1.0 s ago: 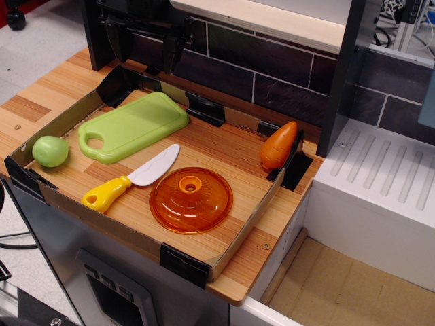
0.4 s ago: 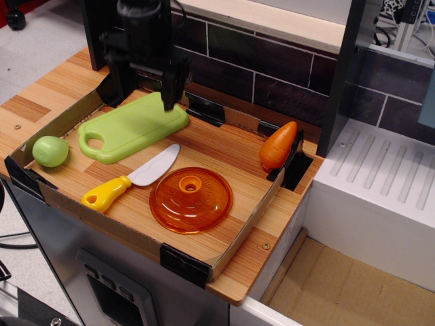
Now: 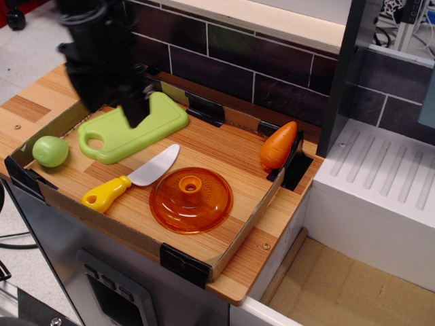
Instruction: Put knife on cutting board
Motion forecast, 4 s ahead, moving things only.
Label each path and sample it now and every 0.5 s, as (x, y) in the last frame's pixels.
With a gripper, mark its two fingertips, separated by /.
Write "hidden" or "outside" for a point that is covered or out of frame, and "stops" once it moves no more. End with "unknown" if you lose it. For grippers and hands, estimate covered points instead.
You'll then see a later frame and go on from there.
toy knife with yellow handle: (131, 179) (131, 179) (131, 179) (130, 178) (130, 178) (125, 125) (130, 96) (135, 112) (132, 120)
black robot gripper: (92, 111)/(135, 127) (84, 149)/(124, 168) (77, 186)/(113, 207) (87, 195)/(108, 211) (90, 196)/(105, 211) (88, 149)/(104, 162) (94, 115)/(108, 127) (97, 126)/(110, 138) (94, 132)/(106, 143)

